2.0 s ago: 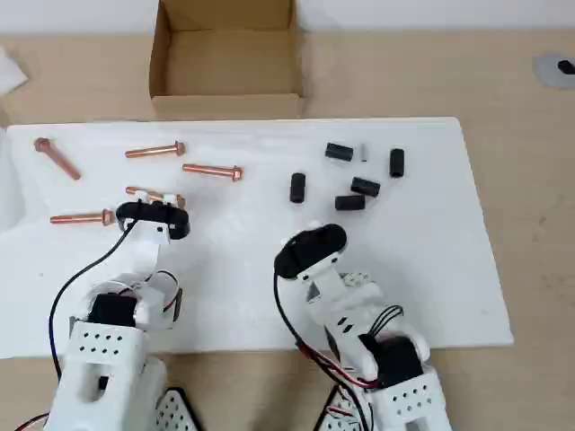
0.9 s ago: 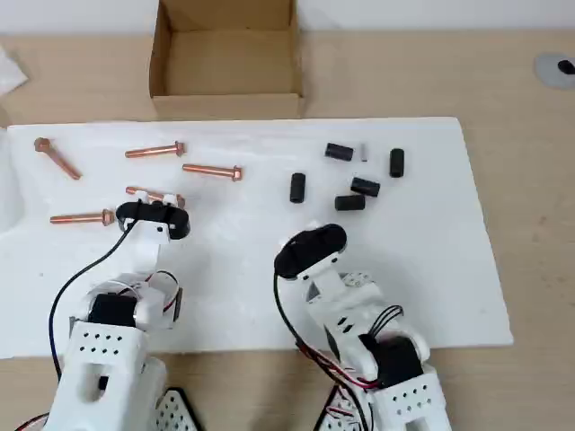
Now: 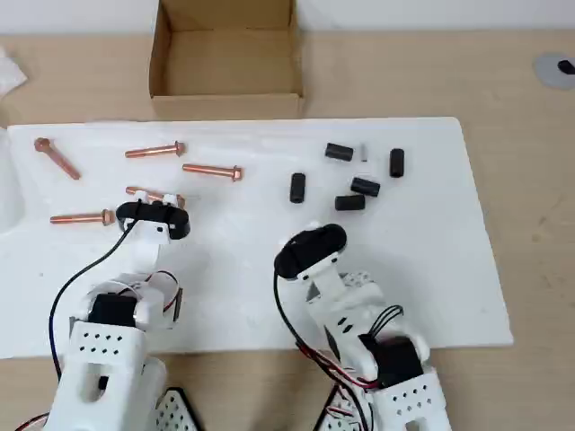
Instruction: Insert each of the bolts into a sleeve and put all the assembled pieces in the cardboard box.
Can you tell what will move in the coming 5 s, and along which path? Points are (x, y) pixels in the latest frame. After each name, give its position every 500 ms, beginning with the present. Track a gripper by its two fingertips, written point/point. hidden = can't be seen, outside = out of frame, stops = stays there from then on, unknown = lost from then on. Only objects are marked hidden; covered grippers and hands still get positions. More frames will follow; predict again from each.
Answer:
left gripper: (156, 235)/(165, 237) (156, 235)/(165, 237) (156, 235)/(165, 237) (158, 234)/(167, 236) (117, 209)/(126, 208) (61, 162)/(69, 158) (36, 142)/(43, 136) (40, 143)/(49, 136) (37, 137)/(47, 130) (43, 155)/(62, 144) (42, 155)/(62, 140)
right gripper: (306, 260)/(315, 255) (306, 260)/(315, 255) (306, 260)/(315, 255) (306, 259)/(315, 254) (329, 247)/(338, 244) (338, 197)/(348, 194) (323, 189)/(333, 183) (315, 180)/(325, 173) stops

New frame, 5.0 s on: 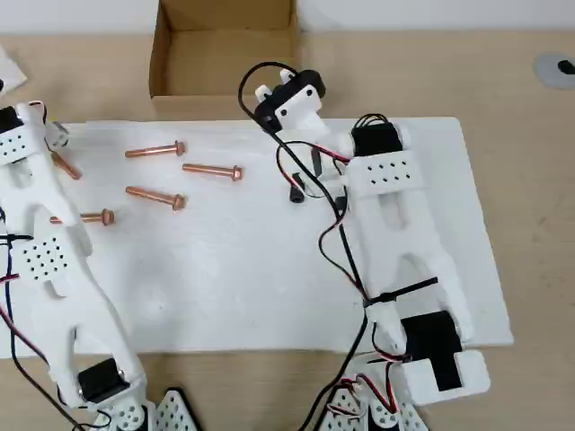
copper bolt: (57, 158) (57, 158) (61, 159) (62, 160) (64, 158) (69, 157) (86, 166) (90, 188) (89, 197) stops
left gripper: (42, 155)/(62, 140) (43, 156)/(62, 140) (50, 158)/(62, 148) (52, 155)/(62, 149) (55, 149)/(66, 144) (61, 145)/(72, 141) (77, 154)/(89, 151) (81, 176)/(94, 173) (80, 183)/(93, 181) stops
right gripper: (314, 179)/(324, 171) (314, 179)/(324, 171) (315, 179)/(325, 172) (310, 181)/(324, 173) (296, 181)/(320, 172) (285, 183)/(316, 173) (283, 188)/(314, 177) (271, 186)/(306, 177) (274, 184)/(309, 177) (276, 199)/(308, 186) (277, 192)/(303, 183)

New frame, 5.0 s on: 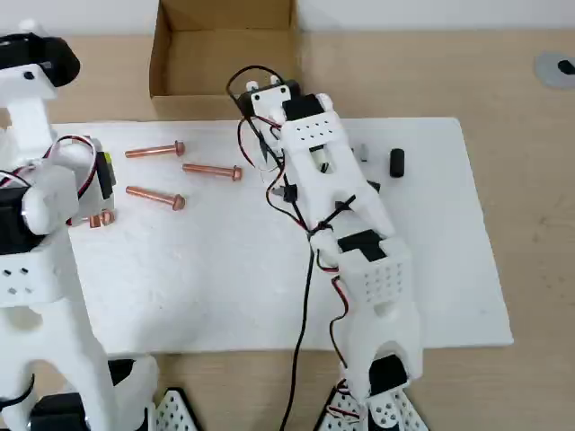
copper bolt: (89, 197) (87, 188) (85, 179) (84, 176) (87, 177) (93, 178) (99, 180) (128, 186) (164, 193) (199, 199) (210, 193)
black sleeve: (290, 188) (290, 188) (289, 188) (290, 188) (294, 190) (302, 196) (310, 202) (295, 205) (274, 208) (252, 211) (252, 211)
left gripper: (80, 183)/(93, 181) (78, 175)/(91, 173) (76, 167)/(90, 165) (75, 164)/(89, 162) (78, 165)/(91, 162) (83, 166)/(98, 163) (89, 168)/(104, 164) (115, 173)/(133, 169) (148, 178)/(168, 176) (180, 184)/(203, 182) (191, 178)/(214, 175)
right gripper: (277, 192)/(303, 183) (278, 194)/(301, 185) (279, 195)/(298, 186) (280, 195)/(298, 187) (284, 197)/(301, 188) (292, 201)/(309, 193) (299, 205)/(317, 197) (285, 209)/(303, 200) (264, 214)/(282, 202) (243, 218)/(261, 205) (243, 218)/(261, 205)

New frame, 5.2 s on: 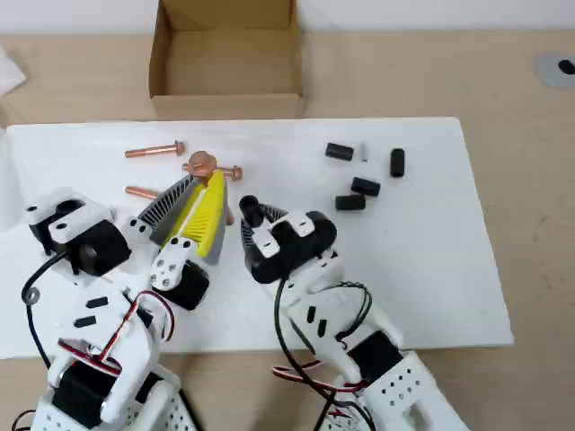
copper bolt: (215, 190) (219, 191) (237, 196) (239, 196) (237, 192) stops
left gripper: (195, 175)/(218, 171) (200, 175)/(223, 172) (219, 181)/(241, 178) (220, 181)/(243, 179) (218, 177)/(241, 174) stops

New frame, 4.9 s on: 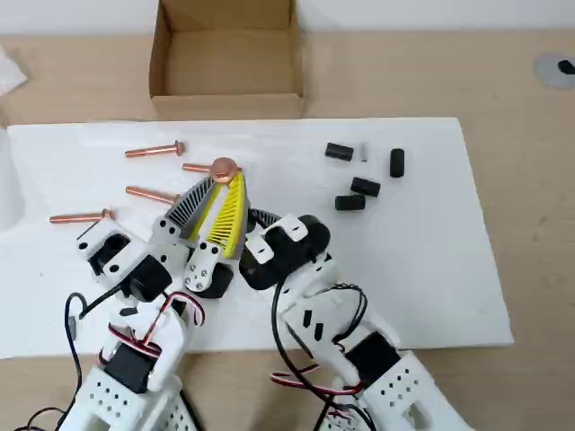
copper bolt: (234, 191) (234, 195) (234, 199) (234, 203) (235, 208) (261, 194) (266, 99) (258, 20) (252, 47) (260, 58) hidden
black sleeve: (245, 216) (244, 216) (243, 216) (243, 215) (239, 213) (263, 197) hidden (260, 25) (252, 48) (260, 57) hidden
left gripper: (214, 176)/(240, 173) (215, 179)/(241, 176) (216, 182)/(242, 179) (217, 185)/(243, 182) (211, 197)/(250, 203) (150, 183)/(190, 184) (129, 196)/(138, 194) (138, 195)/(148, 195) (138, 195)/(148, 195) (139, 195)/(161, 191) (127, 194)/(156, 187)
right gripper: (237, 224)/(253, 209) (237, 224)/(253, 210) (236, 224)/(252, 210) (235, 224)/(252, 210) (234, 223)/(250, 209) (252, 201)/(272, 189) (257, 109)/(276, 99) (251, 31)/(269, 24) (244, 53)/(261, 46) (252, 62)/(269, 55) (254, 68)/(280, 58)

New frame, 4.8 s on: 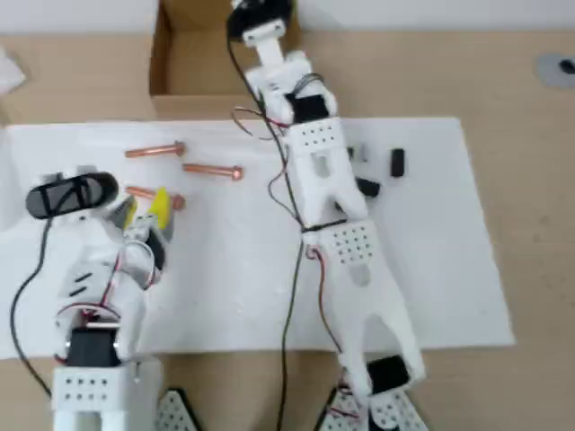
copper bolt: hidden (83, 218) hidden hidden (83, 218) (83, 218) (83, 217) (84, 216) hidden (78, 181) (74, 198)
left gripper: (134, 196)/(163, 188) (118, 192)/(147, 186) (98, 199)/(116, 212) (83, 204)/(93, 230) (79, 206)/(88, 230) (84, 208)/(91, 227) (89, 209)/(95, 224) (91, 209)/(96, 221) (103, 162)/(114, 166) (76, 168)/(90, 166) (64, 190)/(80, 184)
right gripper: (252, 66)/(277, 57) (255, 72)/(286, 61) (292, 66)/(321, 58) (323, 64)/(351, 58) (334, 66)/(362, 61) (331, 66)/(358, 61) (327, 66)/(355, 60) (325, 66)/(353, 60) (305, 76)/(333, 68) (348, 165)/(377, 155) (362, 178)/(388, 162)

